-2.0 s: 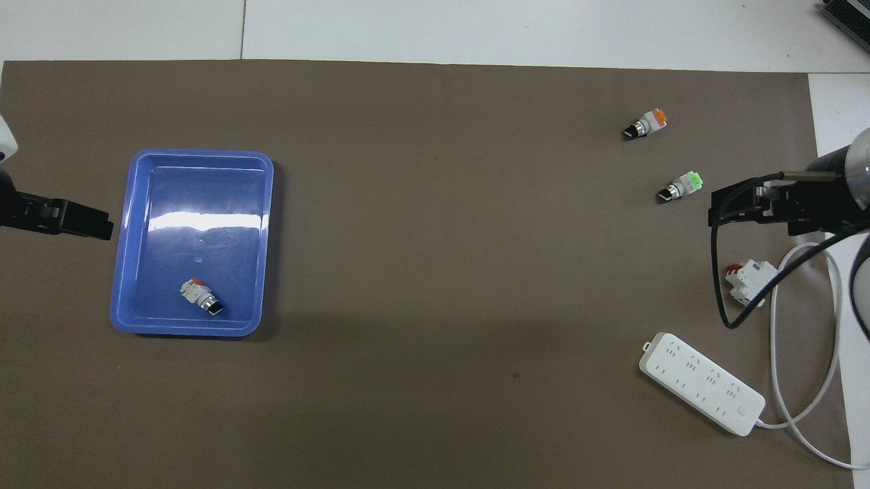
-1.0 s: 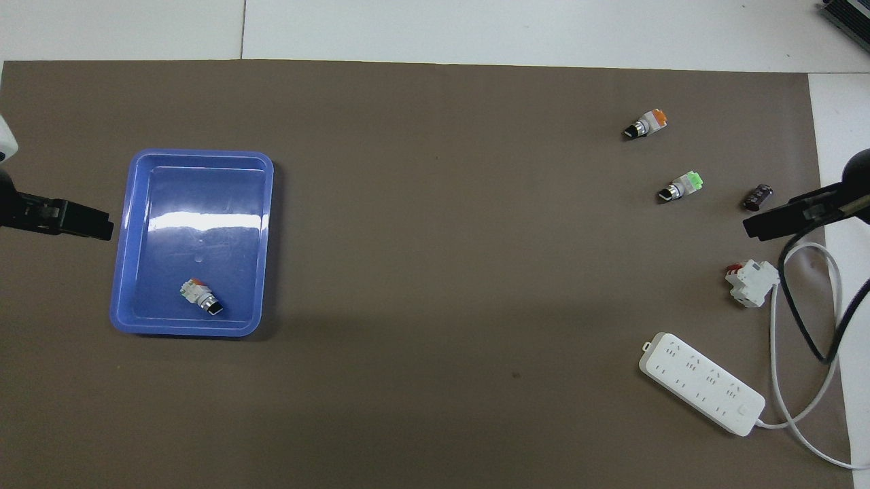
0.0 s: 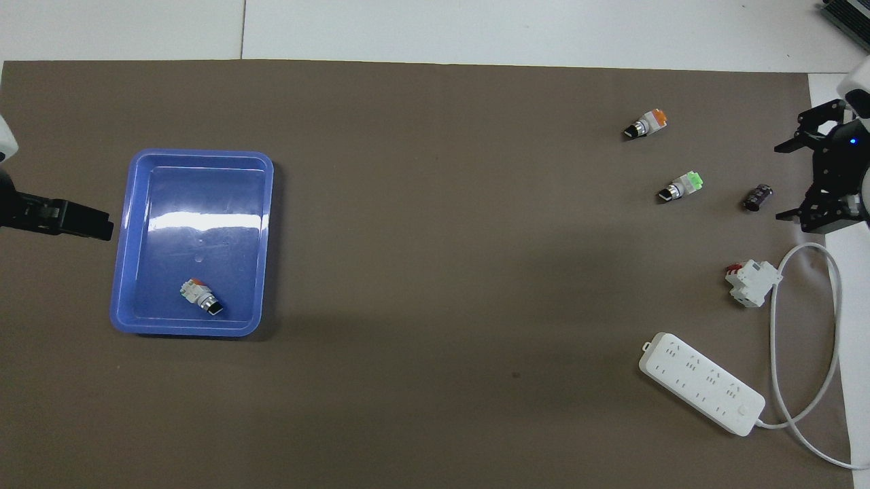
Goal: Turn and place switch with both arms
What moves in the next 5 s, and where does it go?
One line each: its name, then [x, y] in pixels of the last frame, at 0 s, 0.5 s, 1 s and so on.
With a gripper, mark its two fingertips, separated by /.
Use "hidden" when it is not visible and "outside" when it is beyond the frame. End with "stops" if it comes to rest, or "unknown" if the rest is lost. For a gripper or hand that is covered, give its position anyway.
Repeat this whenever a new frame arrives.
green-backed selector switch: [681, 186] [681, 186] [681, 186] [681, 186] [681, 186] [681, 186] [683, 189] [681, 199] [646, 221] [572, 247] [521, 251]
robot's left gripper: [104, 230]/[28, 222] [104, 230]/[28, 222] [104, 230]/[28, 222] [104, 230]/[28, 222] [104, 230]/[28, 222] [104, 230]/[28, 222] [104, 230]/[28, 222] [104, 230]/[28, 222] [106, 230]/[31, 221] [112, 238]/[38, 230] [208, 282]/[152, 286]
robot's right gripper: [782, 152]/[783, 214] [748, 151]/[767, 206] [709, 146]/[732, 195] [674, 151]/[698, 194] [683, 157]/[708, 197] [688, 156]/[709, 194] [678, 177]/[694, 205] [679, 188]/[687, 207] [640, 217]/[648, 238] [558, 241]/[567, 264] [506, 234]/[511, 260]

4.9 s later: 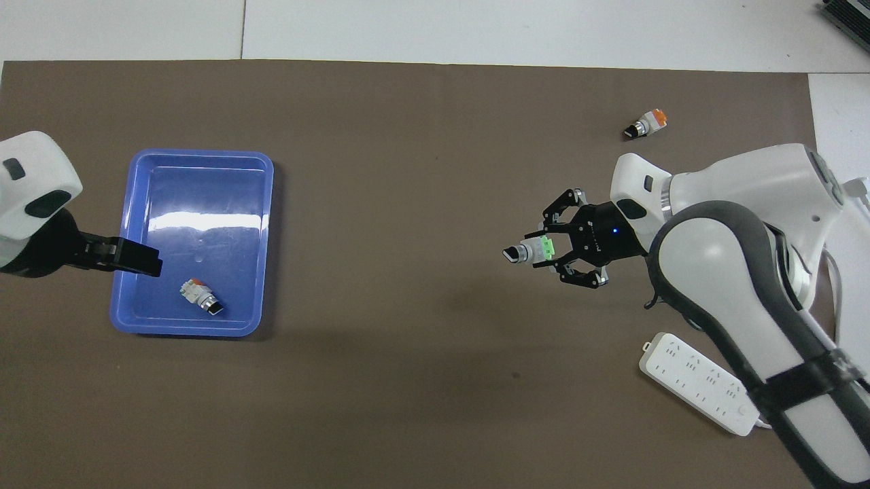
green-backed selector switch: [530, 251] [485, 249] [468, 250] [467, 250] [466, 250] [466, 250] [467, 245] [468, 244] [469, 243] [470, 241] [472, 236]
robot's left gripper: [182, 276]/[120, 275] [303, 283]/[263, 300] [388, 250]/[369, 275] [432, 239]/[420, 257] [441, 240]/[430, 255] [449, 241]/[440, 253] [447, 241]/[444, 246] [449, 241]/[445, 245] [449, 238]/[446, 243] [449, 231]/[448, 237] [449, 229]/[450, 236]
robot's right gripper: [518, 235]/[524, 260] [477, 234]/[479, 261] [469, 237]/[470, 265] [468, 238]/[468, 266] [468, 238]/[468, 265] [468, 237]/[469, 265] [469, 233]/[469, 261] [470, 232]/[470, 260] [471, 230]/[471, 258] stops

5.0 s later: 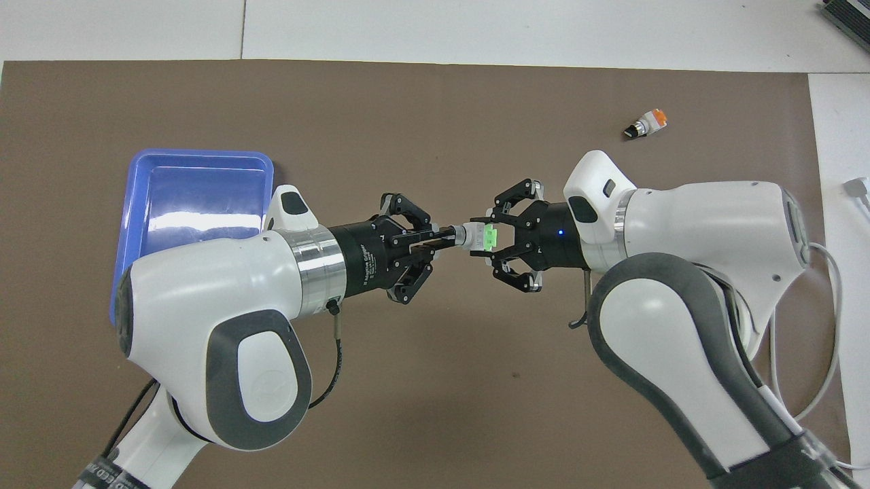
green-backed selector switch: [472, 236] [470, 237] [468, 238] [467, 238] [454, 229] [433, 219] [396, 243] [335, 275] [274, 279] [220, 273] [218, 279]
robot's left gripper: [449, 229]/[450, 236] [447, 229]/[450, 236] [443, 228]/[446, 234] [441, 228]/[445, 233] [429, 221]/[433, 226] [408, 217]/[411, 222] [378, 246]/[378, 252] [307, 278]/[304, 282] [229, 263]/[225, 267] [207, 267]/[203, 270] [205, 270]/[195, 277]
robot's right gripper: [473, 224]/[473, 252] [473, 225]/[472, 253] [470, 224]/[470, 252] [469, 225]/[468, 252] [473, 214]/[471, 256] [485, 200]/[482, 264] [546, 183]/[539, 245] [619, 175]/[598, 236] [658, 160]/[614, 210] [735, 157]/[673, 183] [805, 181]/[731, 185]

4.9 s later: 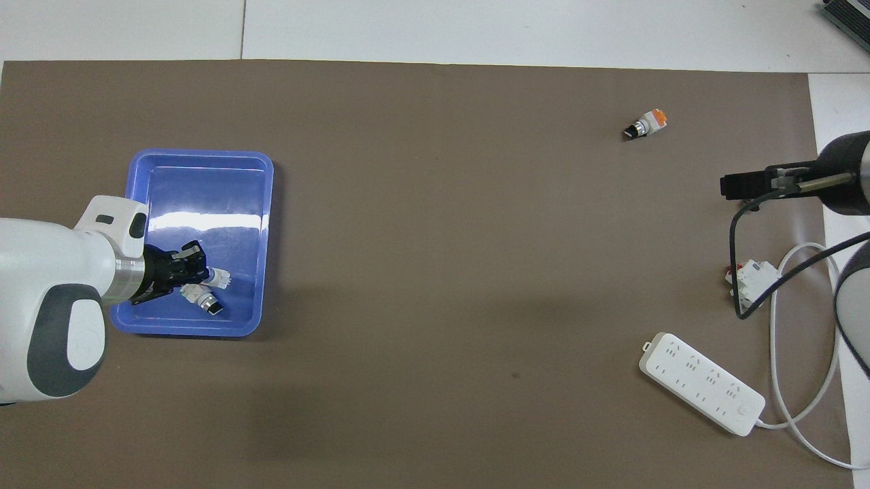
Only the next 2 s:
robot's left gripper: [203, 272]/[198, 275] [215, 261]/[180, 285] [202, 253]/[162, 276] [168, 255]/[115, 267] [120, 256]/[55, 264]
robot's right gripper: [796, 176]/[725, 184] [815, 193]/[736, 193] [813, 220]/[735, 211] stops

